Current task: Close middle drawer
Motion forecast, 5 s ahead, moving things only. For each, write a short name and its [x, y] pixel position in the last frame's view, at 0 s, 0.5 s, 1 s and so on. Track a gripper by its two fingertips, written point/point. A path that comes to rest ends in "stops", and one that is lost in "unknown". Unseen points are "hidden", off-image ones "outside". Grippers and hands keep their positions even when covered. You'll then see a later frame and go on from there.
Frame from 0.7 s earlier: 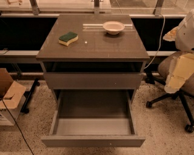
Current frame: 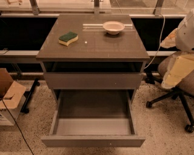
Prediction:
robot gripper: [161, 45]/[165, 87] [157, 59]/[160, 87] [153, 74]/[155, 87] [150, 88]/[151, 91] [145, 103]/[146, 105] [144, 117]/[145, 120] [144, 125]/[145, 128] [142, 129]/[143, 132] [136, 133]/[137, 135] [130, 137]/[132, 140] [128, 141]/[129, 144]

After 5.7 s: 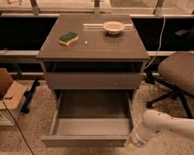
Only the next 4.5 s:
gray drawer: [93, 118] [93, 115] [94, 110] [94, 106] [94, 103] [94, 101] [94, 97] [94, 94] [94, 93] [94, 92]
robot gripper: [125, 146]/[126, 148] [121, 141]/[122, 144] [117, 138]/[119, 140] [114, 133]/[115, 136] [110, 129]/[112, 132] [109, 125]/[110, 128] [107, 120]/[109, 123] [108, 114]/[109, 116] [108, 108]/[109, 110] [108, 106]/[109, 109]

